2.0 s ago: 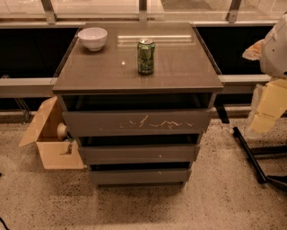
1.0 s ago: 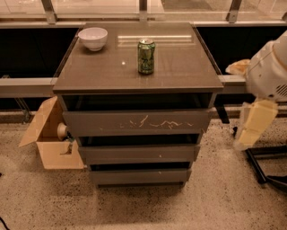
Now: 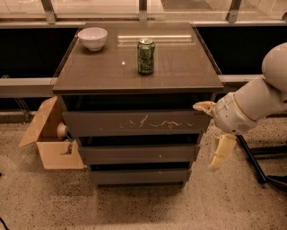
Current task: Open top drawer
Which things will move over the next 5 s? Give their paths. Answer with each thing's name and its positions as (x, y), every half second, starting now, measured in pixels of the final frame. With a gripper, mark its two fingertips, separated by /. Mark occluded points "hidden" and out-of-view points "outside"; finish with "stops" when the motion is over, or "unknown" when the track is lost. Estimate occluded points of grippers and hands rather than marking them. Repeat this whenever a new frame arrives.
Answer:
grey drawer with scratched front: (137, 117) (137, 117) (137, 117) (137, 117) (137, 117) (137, 117) (137, 117) (137, 119) (138, 122) (138, 123) (138, 124)
robot gripper with yellow fingers: (194, 106)/(212, 169) (189, 109)/(208, 168) (179, 112)/(198, 164) (178, 110)/(194, 160) (180, 106)/(192, 152) (176, 106)/(187, 148) (172, 106)/(183, 143) (171, 110)/(179, 137) (171, 115)/(175, 132) (170, 119)/(173, 128) (170, 119)/(173, 129)

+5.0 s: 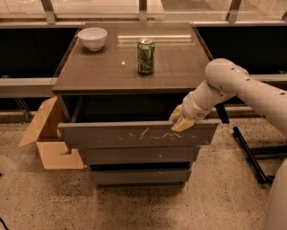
grey drawer with scratched front: (138, 124) (138, 124) (138, 124) (138, 124) (138, 126) (138, 130) (138, 136) (138, 136) (138, 139) (138, 142) (138, 142)
robot gripper with yellow fingers: (170, 119)/(173, 129) (169, 116)/(176, 138) (169, 113)/(179, 146) (165, 113)/(185, 157) (164, 121)/(179, 156) (166, 130)/(174, 152) (170, 142)/(174, 152) (170, 143)/(174, 153) (171, 149)/(175, 160) (171, 153)/(176, 166) (171, 154)/(176, 166)

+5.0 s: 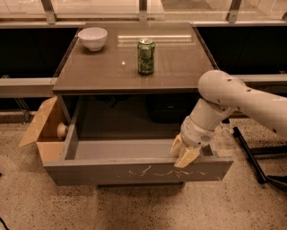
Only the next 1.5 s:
robot gripper with yellow fingers: (171, 154)/(176, 166) (172, 150)/(181, 167) (175, 137)/(194, 168) (185, 111)/(219, 154)

